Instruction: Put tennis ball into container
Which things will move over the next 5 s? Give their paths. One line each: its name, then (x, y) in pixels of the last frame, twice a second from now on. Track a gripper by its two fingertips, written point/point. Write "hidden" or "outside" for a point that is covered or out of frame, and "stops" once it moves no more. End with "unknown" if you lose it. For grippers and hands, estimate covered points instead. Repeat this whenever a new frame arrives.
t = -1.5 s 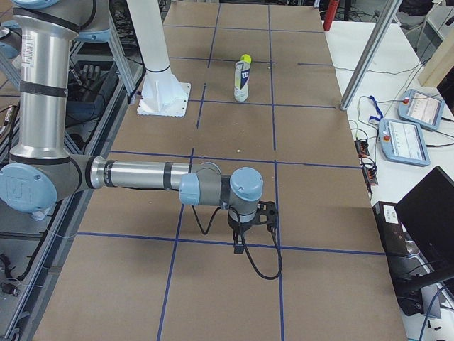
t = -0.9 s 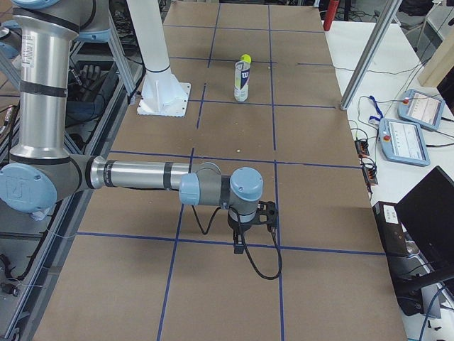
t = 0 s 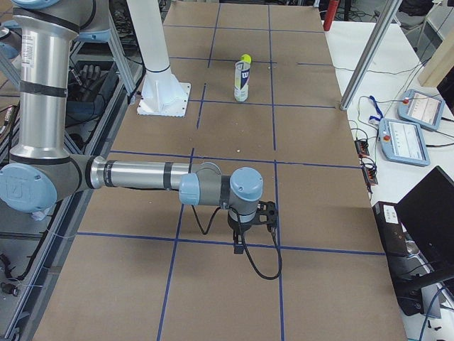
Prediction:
yellow tennis ball: (245, 60) (245, 60) (245, 60) (245, 60) (245, 60) (245, 60) (245, 60) (245, 60) (246, 59) (246, 57) (248, 47)
right gripper: outside outside (258, 24)/(258, 18) (255, 36)/(255, 30) (251, 51)/(251, 45) (250, 59)/(250, 52) (249, 62)/(248, 55) (246, 62)/(247, 56) (245, 62)/(246, 57) (246, 60)/(246, 54) (248, 51)/(247, 45)

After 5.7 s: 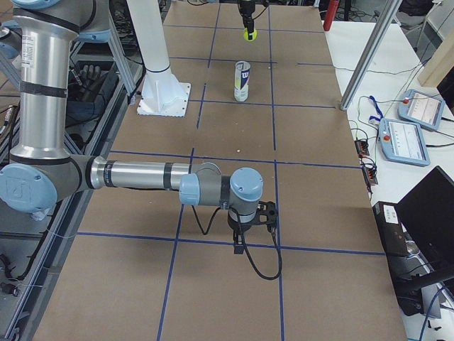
yellow tennis ball: (250, 34) (245, 52) (244, 60) (243, 67) stops
right gripper: (250, 40)/(249, 32) (246, 58)/(244, 49) (245, 61)/(242, 52) (245, 62)/(240, 53) (252, 52)/(248, 43) (260, 37)/(258, 30) outside outside outside outside outside

